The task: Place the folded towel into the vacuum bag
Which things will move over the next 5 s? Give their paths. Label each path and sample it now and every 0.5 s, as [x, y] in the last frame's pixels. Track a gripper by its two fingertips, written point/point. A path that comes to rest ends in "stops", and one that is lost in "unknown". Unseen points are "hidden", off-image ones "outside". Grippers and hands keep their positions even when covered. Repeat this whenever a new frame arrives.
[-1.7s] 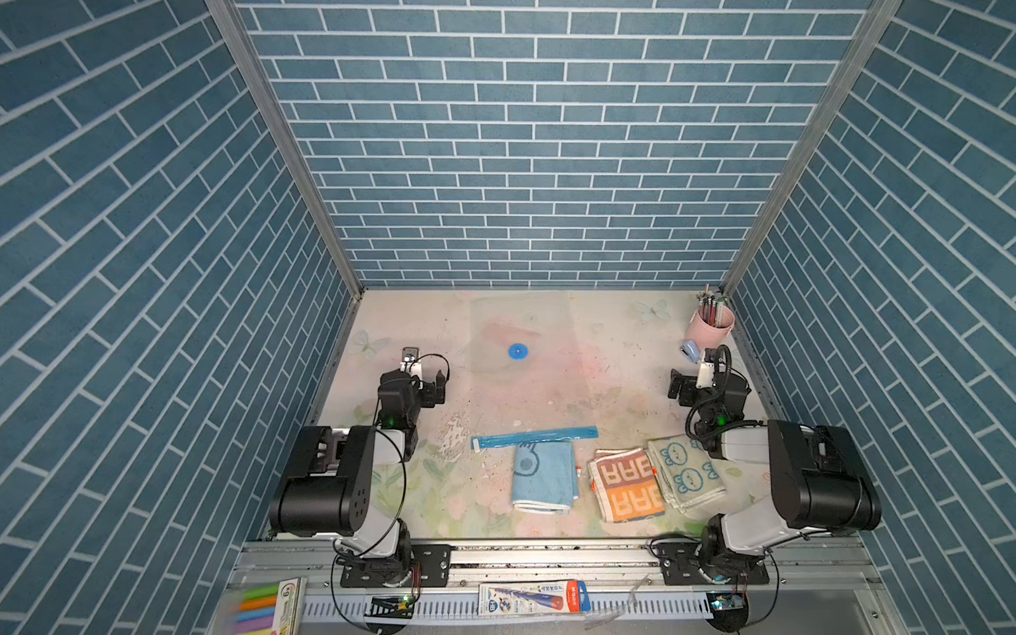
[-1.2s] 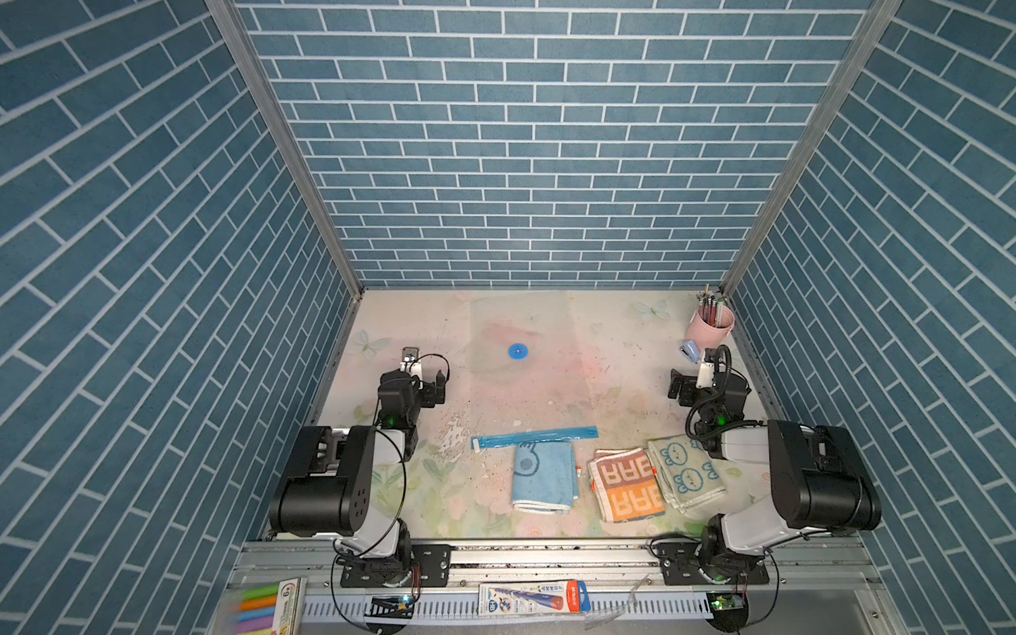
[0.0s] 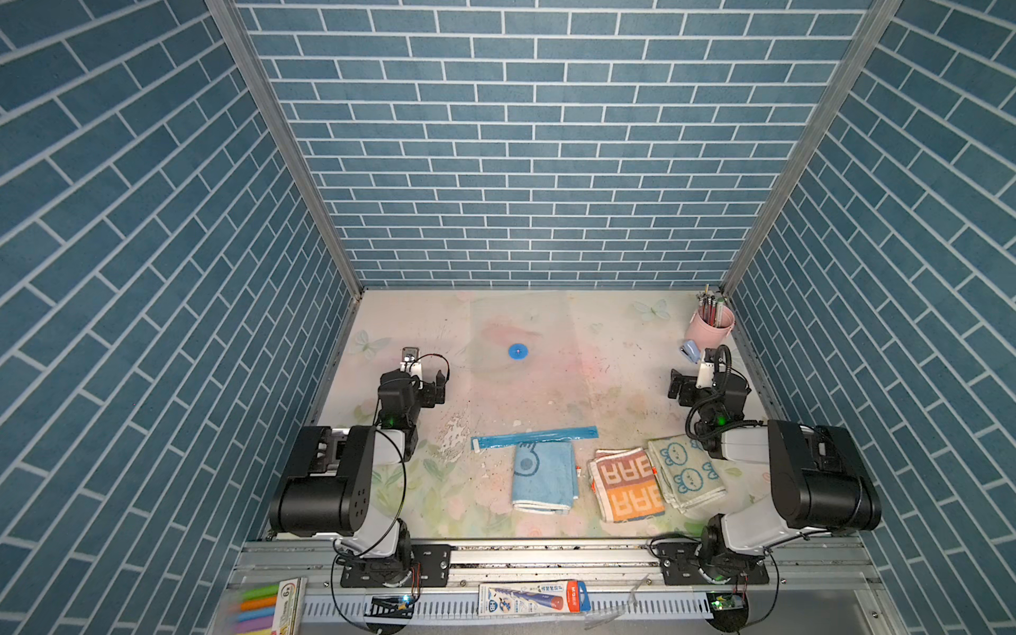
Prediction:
robot's left gripper: [402, 370]/[439, 372] [342, 332]/[387, 313] [425, 339]/[468, 355] [471, 375]/[490, 415] [483, 380]/[497, 422] [488, 376]/[503, 416] [487, 376]/[503, 416] [487, 376]/[502, 416] [487, 376]/[503, 415] [479, 373]/[500, 409] [443, 392]/[485, 390]
robot's right gripper: [675, 368]/[712, 371] [696, 320]/[732, 333] [678, 336]/[701, 353] [603, 394]/[625, 414] [577, 396]/[598, 417] [566, 390]/[584, 407] [569, 375]/[594, 384] [562, 380]/[583, 388] [556, 376]/[570, 384] [555, 369]/[567, 377] [566, 364]/[583, 374]

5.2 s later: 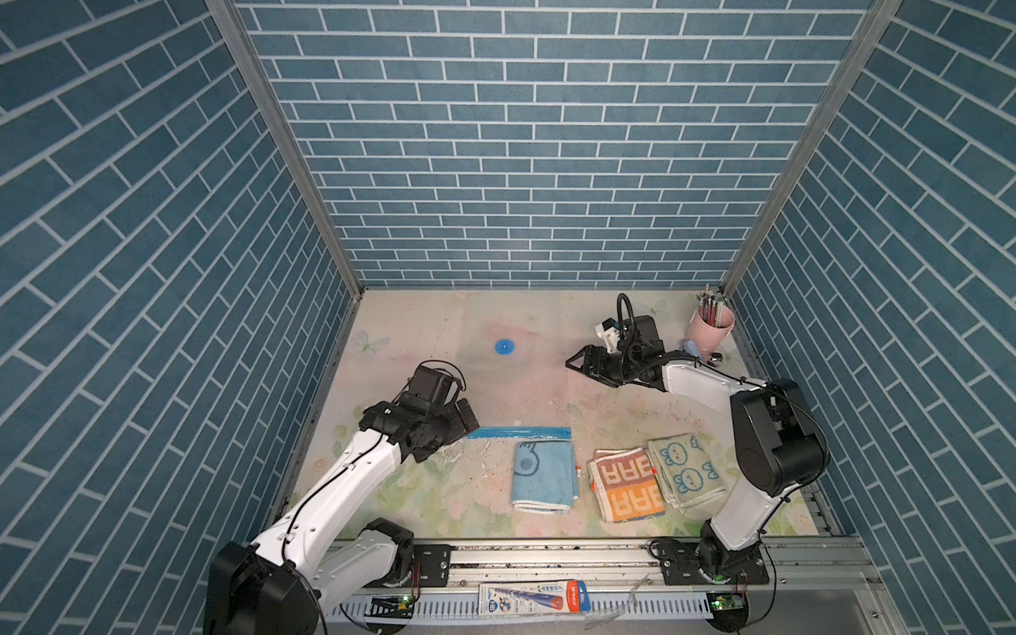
robot's left gripper: [438, 442]/[475, 421] [464, 460]/[484, 425] [466, 443]/[478, 412] [470, 421]/[478, 397] [476, 396]/[483, 377] [478, 391]/[486, 372] [484, 389]/[492, 370] [483, 391]/[493, 373] [473, 426]/[493, 397] [484, 421]/[500, 393] [486, 404]/[497, 380]
robot's right gripper: [567, 363]/[585, 372] [569, 359]/[587, 368] [570, 362]/[589, 371] [570, 363]/[589, 372] [568, 361]/[586, 369] [570, 370]/[587, 387] [574, 385]/[585, 409] stops

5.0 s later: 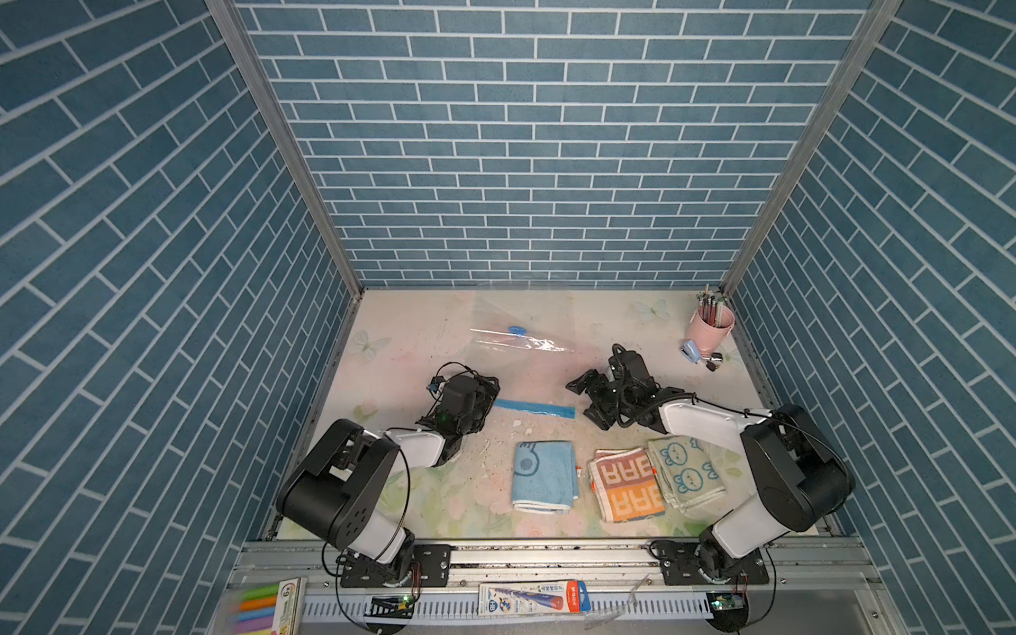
robot's left gripper: [486, 404]/[497, 380] [487, 389]/[498, 367] [490, 385]/[501, 363] [490, 387]/[501, 365] [484, 389]/[498, 366] [457, 368]/[491, 358] [484, 376]/[507, 412] [524, 394]/[535, 435] [524, 397]/[537, 433] [522, 397]/[535, 426] [520, 398]/[534, 425]
robot's right gripper: [568, 385]/[583, 411] [568, 381]/[582, 405] [570, 390]/[582, 414] [570, 394]/[573, 403] [572, 398]/[572, 398] [574, 384]/[574, 385] [590, 390]/[590, 391] [584, 385]/[585, 386] [583, 378]/[583, 378] stops

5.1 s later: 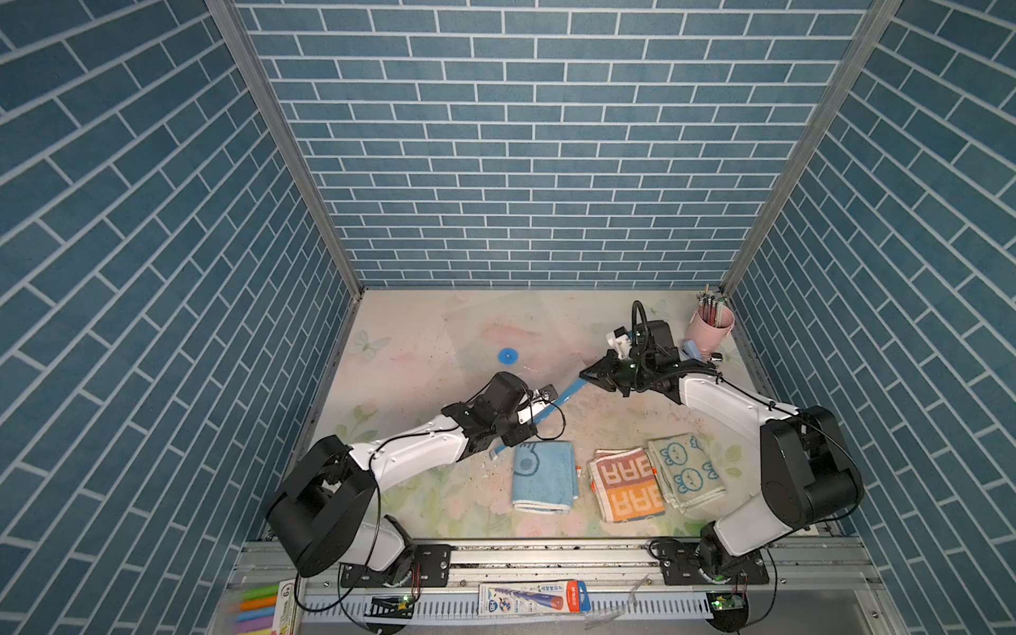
clear vacuum bag with blue zipper: [519, 364] [518, 359] [520, 356] [525, 353] [528, 351] [531, 350] [528, 346] [505, 346] [507, 353] [520, 363] [516, 364]
robot's left gripper: [520, 398]/[533, 423] [512, 394]/[525, 414] [495, 396]/[509, 413] [487, 392]/[500, 405] [494, 398]/[499, 403] [505, 405]/[505, 406] [502, 387]/[503, 387] [453, 365]/[454, 365] [459, 374]/[459, 375] [483, 406]/[483, 406] [479, 413]/[480, 414]
robot's right gripper: [582, 374]/[582, 374] [580, 372]/[580, 372] [585, 364]/[585, 364] [591, 362]/[591, 362] [589, 357]/[590, 357] [586, 349]/[598, 359] [592, 338]/[610, 348] [577, 344]/[594, 351] [579, 331]/[597, 340] [597, 362]/[614, 380] [570, 363]/[579, 375]

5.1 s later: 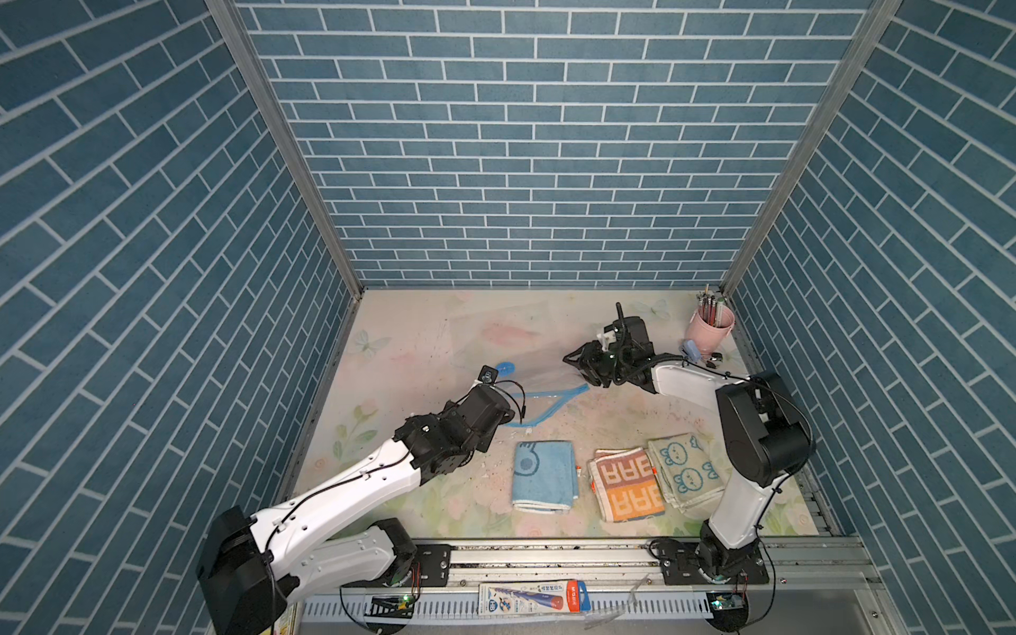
clear vacuum bag with blue zipper: [514, 364] [501, 361] [503, 358] [519, 354] [530, 344] [500, 348] [499, 343] [492, 344] [486, 346] stops
robot's left gripper: [476, 412]/[476, 412] [470, 411]/[470, 411] [481, 417]/[481, 417] [518, 396]/[518, 396] [526, 384]/[526, 385] [512, 375]/[513, 375] [497, 384]/[497, 384] [469, 387]/[470, 387] [461, 393]/[462, 393] stops
robot's right gripper: [565, 359]/[572, 369] [542, 340]/[543, 341] [553, 331]/[567, 347] [628, 320]/[644, 335] [579, 371]/[598, 385] [557, 369]/[571, 379] [568, 374]/[590, 383] [569, 420]/[594, 422] [558, 446]/[585, 442] [550, 460]/[571, 454] [562, 446]/[570, 445]

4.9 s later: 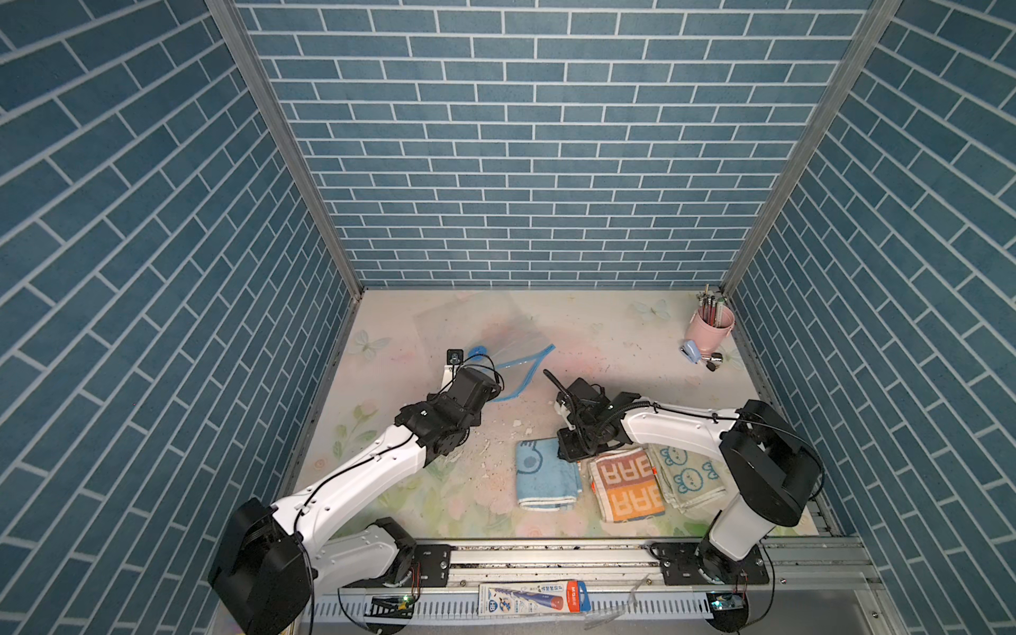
folded light blue towel: [548, 473] [565, 429] [568, 424] stops
robot's left gripper: [456, 396]/[457, 396] [454, 394]/[454, 394] [469, 402]/[470, 402] stops
robot's right gripper: [560, 454]/[568, 452] [580, 411]/[589, 412] [584, 404]/[607, 409] [573, 427]/[591, 430] [576, 430]/[594, 432] [578, 427]/[596, 430] [575, 431]/[592, 433] [576, 429]/[600, 430] [575, 433]/[591, 435] [574, 433]/[580, 434] [580, 425]/[583, 426]

